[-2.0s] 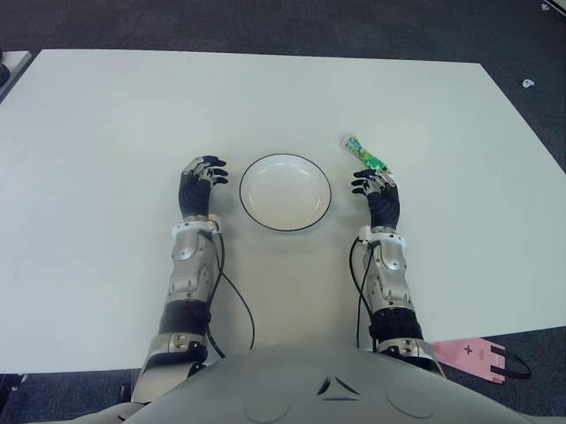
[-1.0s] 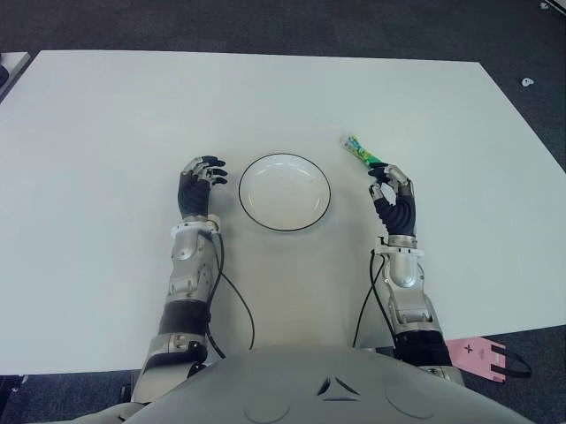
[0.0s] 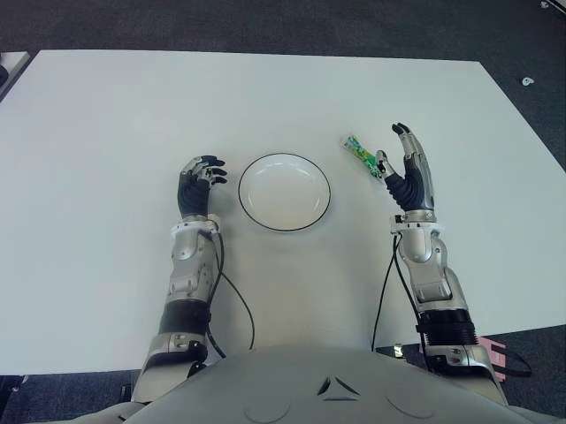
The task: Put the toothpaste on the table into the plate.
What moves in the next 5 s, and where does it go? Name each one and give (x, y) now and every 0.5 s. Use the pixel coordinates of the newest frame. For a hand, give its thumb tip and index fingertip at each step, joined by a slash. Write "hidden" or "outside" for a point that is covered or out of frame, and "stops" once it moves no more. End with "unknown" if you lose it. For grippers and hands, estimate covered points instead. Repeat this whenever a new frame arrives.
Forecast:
green and white toothpaste tube: (369, 161) (369, 161) (369, 161) (369, 161) (368, 160) (368, 160) (368, 160) (372, 160) (377, 160) (380, 159) (383, 162)
right robot hand: (380, 151)/(394, 125) (373, 139)/(383, 118) (359, 147)/(366, 129) (351, 155)/(359, 137) (350, 158)/(357, 141) (349, 158)/(357, 141) (349, 159)/(358, 142) (354, 159)/(361, 143) (360, 159)/(365, 144) (364, 159)/(369, 144) (368, 159)/(372, 145)

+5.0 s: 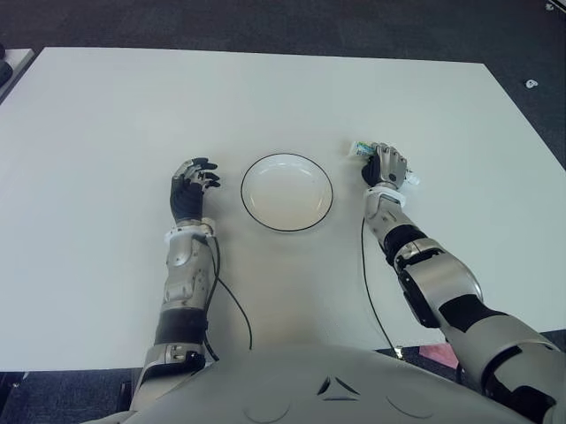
green and white toothpaste tube: (383, 162) (384, 162) (377, 158) (360, 154) (339, 152) (309, 163) (295, 174) (289, 184) (285, 195) (280, 206) (281, 203)
right robot hand: (368, 159)/(372, 145) (371, 156)/(377, 143) (363, 152)/(370, 137) (347, 148)/(352, 131) (325, 145)/(324, 125) (295, 163)/(282, 143) (282, 178)/(266, 161) (282, 187)/(266, 161) (283, 196)/(268, 157) (285, 205)/(271, 153) (287, 206)/(274, 150)

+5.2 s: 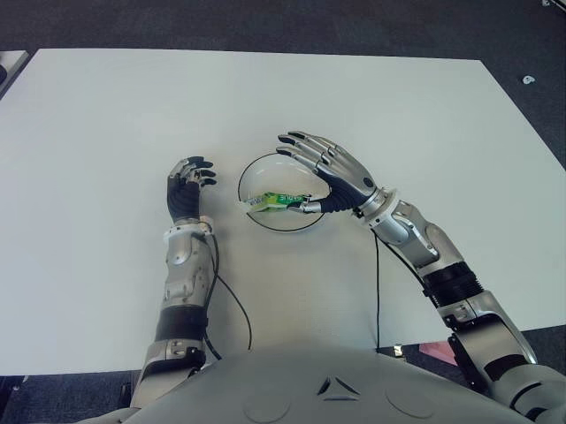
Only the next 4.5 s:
right robot hand: (287, 207)/(276, 149) (298, 195)/(304, 133) (336, 188)/(330, 168) (365, 186)/(353, 186) (377, 189)/(363, 192) (374, 184)/(361, 187) (371, 176)/(359, 174) (369, 173)/(357, 167) (366, 173)/(353, 167) (364, 177)/(351, 170)

